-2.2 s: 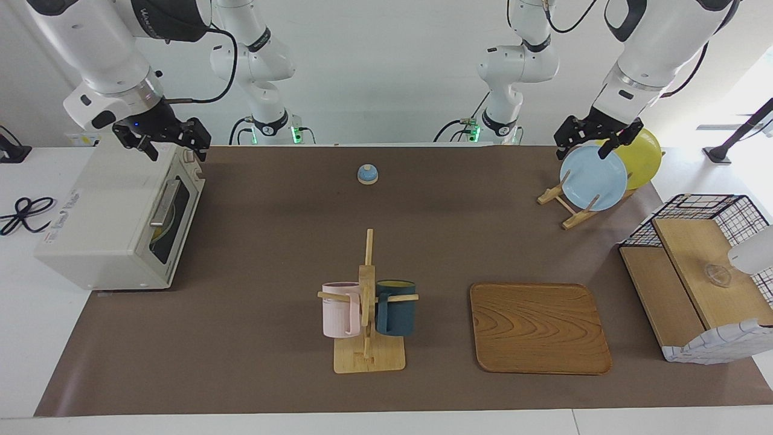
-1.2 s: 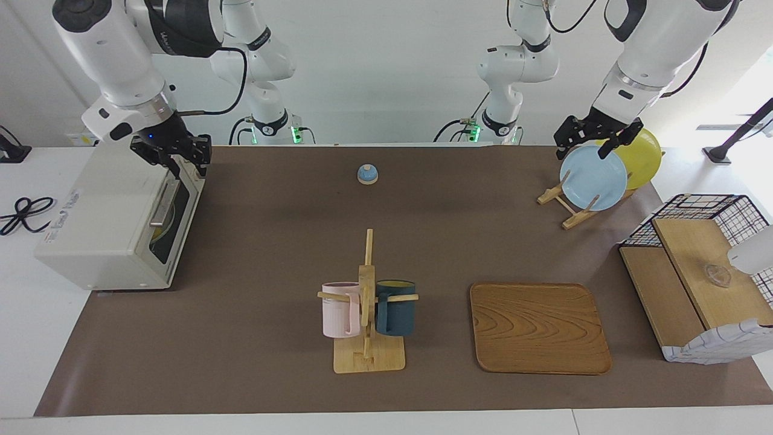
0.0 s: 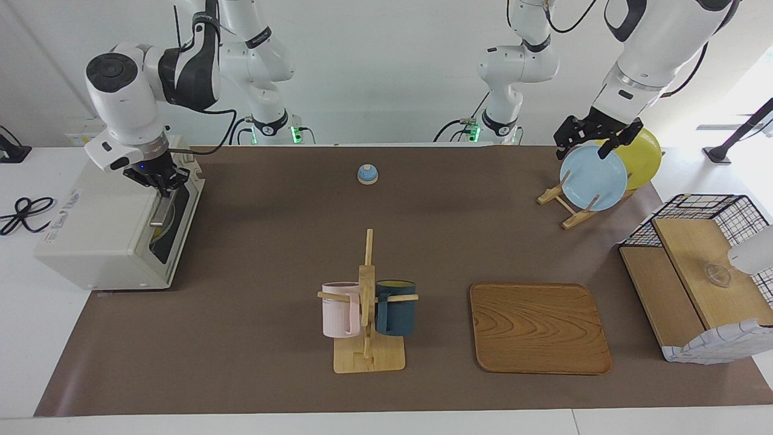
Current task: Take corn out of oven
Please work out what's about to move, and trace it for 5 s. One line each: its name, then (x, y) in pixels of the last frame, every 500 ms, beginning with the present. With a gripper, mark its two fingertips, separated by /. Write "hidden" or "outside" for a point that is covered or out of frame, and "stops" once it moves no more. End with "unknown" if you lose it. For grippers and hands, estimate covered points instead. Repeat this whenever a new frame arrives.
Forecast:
oven door with glass window: (174, 221) (174, 221) (182, 221) (195, 224) (208, 231) (213, 237) stops
yellow corn cob: hidden hidden hidden (157, 218) (164, 216) (171, 217) stops
robot's right gripper: (165, 194)/(166, 195) (167, 197)/(167, 197) (185, 200)/(186, 200) (210, 210)/(211, 210) (237, 230)/(237, 230) (246, 244)/(246, 244) (239, 247)/(239, 247) (223, 234)/(234, 235) (208, 215)/(222, 217) stops

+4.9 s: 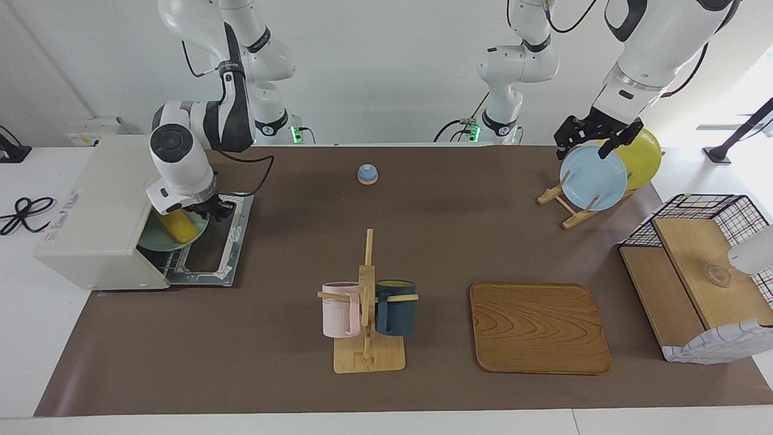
light green plate: (174, 221) (173, 221) (189, 216) (244, 208) (304, 197) (369, 220) (376, 226) stops
yellow corn cob: (176, 219) (175, 219) (188, 217) (241, 206) (299, 195) (363, 218) (372, 223) stops
robot's left gripper: (562, 157)/(601, 155) (562, 157)/(601, 155) (564, 159)/(602, 156) (564, 172)/(603, 169) (561, 166)/(600, 163) (564, 159)/(602, 156) (566, 160)/(604, 156) (566, 159)/(604, 156) (524, 168)/(562, 170) (436, 176)/(471, 184) (372, 197)/(404, 206)
robot's right gripper: (204, 217)/(218, 219) (201, 216)/(210, 218) (224, 212)/(225, 212) (279, 204)/(280, 204) (342, 196)/(343, 196) (401, 221)/(402, 221) (408, 229)/(409, 229) (407, 225)/(421, 228) (341, 215)/(347, 216) (288, 224)/(288, 224) (269, 221)/(269, 221)

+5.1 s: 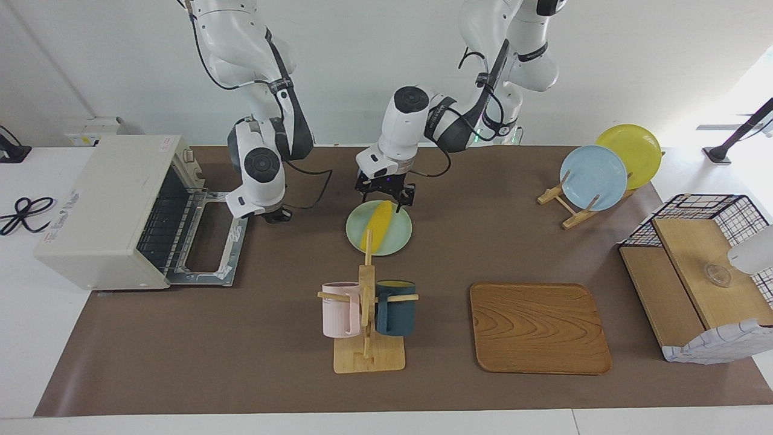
oven door with glass window: (214, 238) (214, 238) (211, 234) (197, 224) (180, 220) stops
yellow corn cob: (377, 226) (376, 226) (376, 226) (375, 226) (378, 225) (429, 228) (510, 258) (545, 309) (546, 325) stops
robot's left gripper: (365, 203)/(395, 212) (361, 219)/(390, 229) (360, 222)/(389, 232) (361, 224)/(384, 232) (364, 227)/(381, 232) (416, 216)/(437, 218) (512, 261)/(531, 257) (539, 321)/(557, 315) (536, 329)/(555, 327) (533, 328)/(565, 325) (562, 294)/(598, 290)
robot's right gripper: (268, 220)/(268, 220) (258, 220)/(258, 220) (249, 214)/(249, 214) (216, 186)/(217, 187) (177, 168)/(177, 168) (171, 165)/(172, 165) (183, 155)/(196, 156) (180, 151)/(221, 153) (173, 159)/(216, 161) (173, 156)/(216, 158) (164, 155)/(208, 157)

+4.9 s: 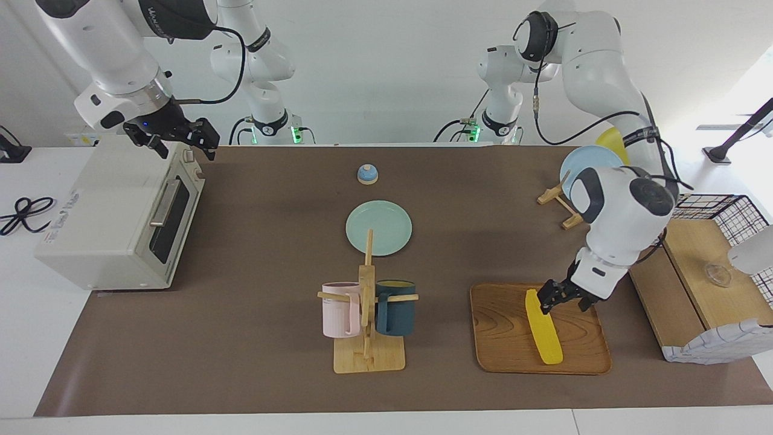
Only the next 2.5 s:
robot's left gripper: (547, 312)/(582, 309) (582, 243)/(619, 239) (597, 173)/(635, 169) (592, 138)/(630, 134) stops

